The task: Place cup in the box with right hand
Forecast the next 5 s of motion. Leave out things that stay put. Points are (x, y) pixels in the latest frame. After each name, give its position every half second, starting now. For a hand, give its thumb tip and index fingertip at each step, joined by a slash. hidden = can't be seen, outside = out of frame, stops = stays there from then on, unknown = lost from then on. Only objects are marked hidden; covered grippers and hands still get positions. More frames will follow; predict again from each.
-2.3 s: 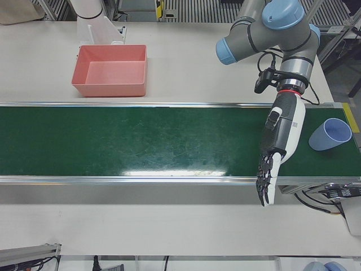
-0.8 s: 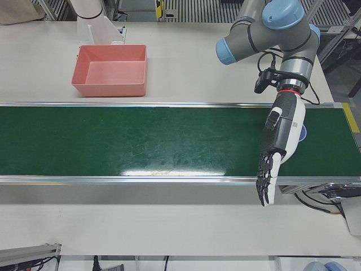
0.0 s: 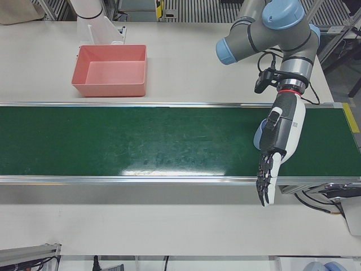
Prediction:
blue plastic cup: (270, 134) (258, 134) (247, 133) (235, 133) (221, 133) (207, 133) (189, 133) (176, 133) (162, 133) (148, 133) (135, 133)

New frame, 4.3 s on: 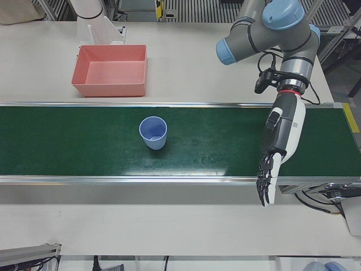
blue plastic cup: (153, 133) (140, 133) (126, 133) (114, 133) (103, 133) (91, 133) (78, 132) (65, 132) (51, 132) (37, 132) (24, 132)

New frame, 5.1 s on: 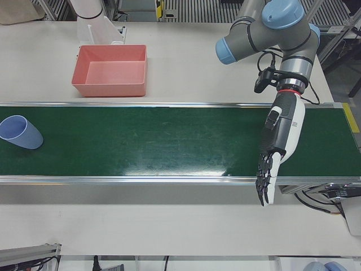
blue plastic cup: (20, 132) (13, 132) (6, 132) (0, 132) hidden hidden hidden hidden hidden hidden hidden

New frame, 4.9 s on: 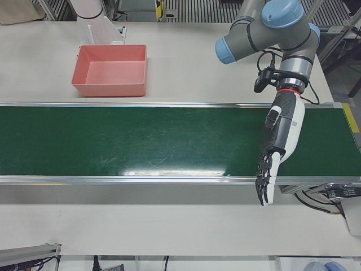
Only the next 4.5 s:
blue plastic cup: hidden hidden hidden hidden (24, 11) (33, 14) (47, 18) (62, 22) (86, 36) (118, 59)
left robot hand: outside outside outside outside (27, 1)/(47, 8) (35, 3)/(55, 13) (48, 7)/(68, 20) (61, 11)/(82, 28) (69, 13)/(87, 32) (71, 13)/(86, 33)

